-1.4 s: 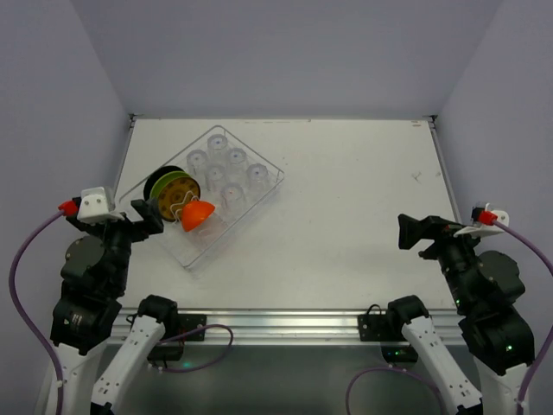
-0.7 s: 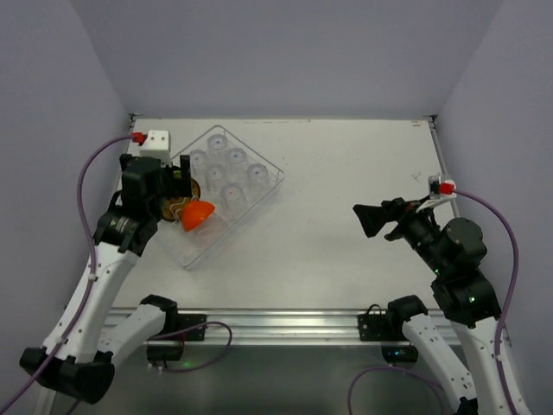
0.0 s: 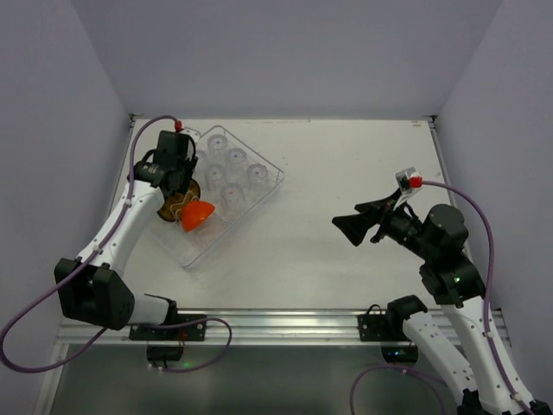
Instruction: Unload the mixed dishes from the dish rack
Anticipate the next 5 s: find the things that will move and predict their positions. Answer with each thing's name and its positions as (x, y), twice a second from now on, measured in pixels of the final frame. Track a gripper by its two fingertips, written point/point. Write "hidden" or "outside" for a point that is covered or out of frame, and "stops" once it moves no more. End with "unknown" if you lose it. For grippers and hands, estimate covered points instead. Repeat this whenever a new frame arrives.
yellow patterned plate: (179, 200) (179, 200) (179, 200) (179, 200) (180, 195) (182, 187) (182, 182) (180, 178) (185, 165) (232, 170) (286, 203)
robot's left gripper: (160, 178)/(177, 184) (157, 184)/(169, 188) (160, 184)/(169, 188) (165, 188)/(170, 190) (165, 188)/(168, 190) (162, 178)/(163, 179) (159, 177)/(160, 177) (159, 179)/(160, 180) (162, 171)/(162, 171) (205, 165)/(205, 165) (263, 210)/(264, 210)
robot's right gripper: (334, 218)/(354, 206) (334, 221)/(354, 208) (333, 222)/(352, 209) (333, 222)/(351, 209) (333, 222)/(352, 209) (335, 221)/(354, 208) (335, 220)/(354, 207) (336, 218)/(356, 206) (331, 214)/(350, 205) (314, 213)/(326, 208) (308, 208)/(321, 206)

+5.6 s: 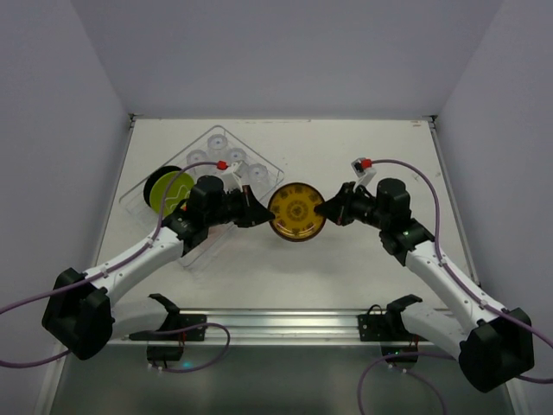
yellow patterned plate: (297, 212) (307, 204) (330, 184) stops
robot's left gripper: (274, 216)/(274, 216) (241, 184)/(267, 188) (183, 169)/(218, 168) (170, 173)/(207, 171) (154, 171)/(189, 163) (155, 163)/(189, 168) (151, 175)/(178, 182) (153, 182)/(167, 187) (156, 185)/(163, 188) (162, 183)/(162, 183) (159, 173)/(159, 173)
robot's right gripper: (316, 208)/(316, 208) (327, 204)/(327, 204) (346, 187)/(346, 187) (343, 177)/(347, 181) (344, 175)/(365, 190) (348, 182)/(368, 193) (345, 188)/(364, 193) (343, 190)/(361, 194) (342, 191)/(360, 194) (340, 194)/(356, 197) (339, 194)/(356, 197)

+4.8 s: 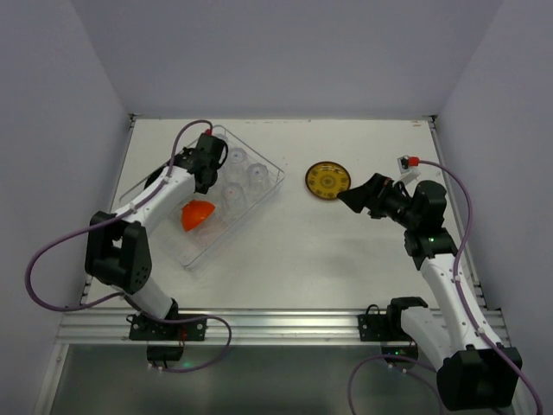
green plate: hidden hidden (259, 159) (294, 178) (315, 196) (322, 193) (335, 179) (346, 166) (335, 173) (325, 179) (325, 179)
robot's left gripper: (164, 179)/(164, 179) (165, 165)/(165, 165) (202, 157)/(202, 157) (279, 195)/(279, 195) (293, 209)/(293, 209) (278, 205)/(296, 208) (191, 181)/(224, 180) (160, 203)/(196, 200) (158, 204)/(194, 201) (161, 205)/(196, 203) (162, 195)/(197, 193)
robot's right gripper: (339, 194)/(356, 197) (338, 194)/(354, 197) (328, 201)/(339, 198) (326, 196)/(344, 188) (335, 194)/(341, 193) (337, 192)/(337, 192) (368, 181)/(369, 181) (360, 163)/(361, 163) (346, 173)/(347, 174) (336, 173)/(350, 178) (339, 182)/(364, 190)

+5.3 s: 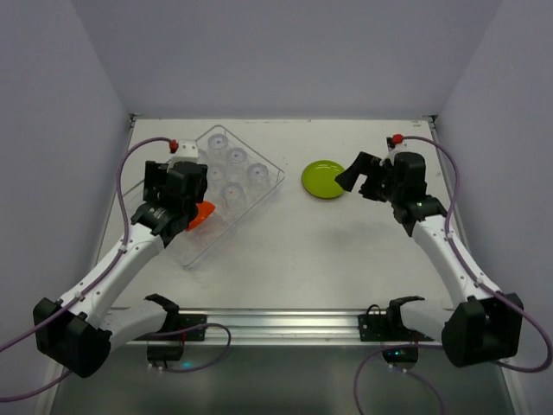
black plate: hidden hidden hidden (168, 188) (170, 183) (174, 176) hidden hidden (284, 189) (292, 195) (304, 189)
robot's left gripper: (153, 183)/(187, 184) (151, 163)/(180, 175) (145, 167)/(163, 176) (154, 174)/(161, 178) (154, 176)/(156, 177) (151, 165)/(152, 165) (152, 144)/(153, 144) (225, 158)/(225, 158) (267, 200)/(267, 200) (271, 205)/(271, 205) (248, 196)/(269, 191)
robot's right gripper: (337, 178)/(360, 186) (328, 194)/(345, 196) (329, 196)/(345, 196) (329, 198)/(344, 198) (328, 199)/(342, 198) (328, 199)/(342, 198) (328, 199)/(342, 197) (321, 202)/(331, 196) (311, 189)/(325, 182) (306, 192)/(307, 192) (326, 180)/(327, 180)

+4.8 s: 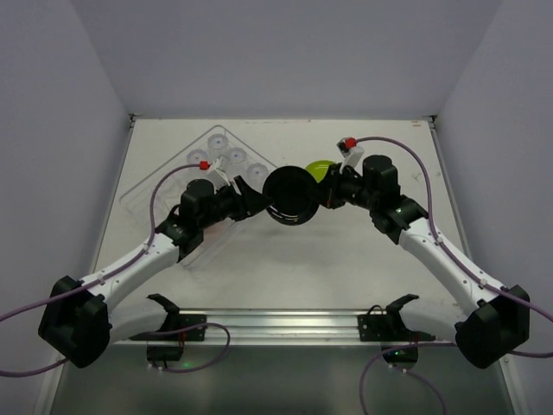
black plate: (292, 195) (325, 179) (339, 173) (329, 176) (324, 177) stops
robot's left gripper: (263, 204)/(273, 200) (208, 187)/(236, 181) (163, 208)/(195, 196) (159, 214)/(191, 203) (155, 215)/(188, 206) (181, 195)/(215, 199) (181, 204)/(212, 215) (183, 207)/(208, 221) (185, 207)/(205, 220) (190, 210)/(206, 222) (193, 214)/(201, 220)
robot's right gripper: (308, 192)/(309, 191) (358, 171)/(359, 172) (353, 171)/(354, 172) (343, 178)/(352, 182) (342, 178)/(365, 185) (355, 181)/(380, 186) (351, 187)/(376, 190) (349, 191)/(374, 194) stops

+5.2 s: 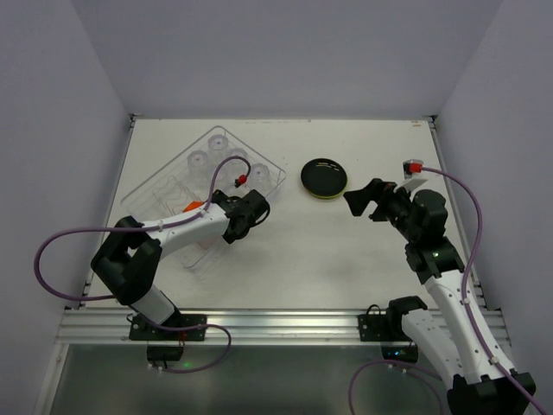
orange bowl: (197, 215) (196, 214) (195, 211) (193, 207) (192, 206) (190, 204) (191, 199) (214, 187) (257, 185) (282, 200) (292, 203)
robot's left gripper: (192, 214)/(200, 220) (191, 213)/(198, 218) (189, 210)/(194, 214) (185, 206)/(188, 209) (184, 206)/(187, 208) (181, 206)/(183, 207) (179, 202)/(180, 203) (192, 190)/(194, 190) (251, 185)/(252, 185) (276, 202)/(277, 202) (277, 202)/(278, 202)
robot's right gripper: (346, 193)/(370, 194) (344, 194)/(368, 195) (343, 195)/(367, 195) (343, 195)/(366, 195) (343, 195)/(366, 195) (343, 195)/(366, 195) (342, 194)/(366, 194) (338, 196)/(360, 196) (307, 196)/(324, 189) (312, 195)/(325, 190) (310, 194)/(320, 190)

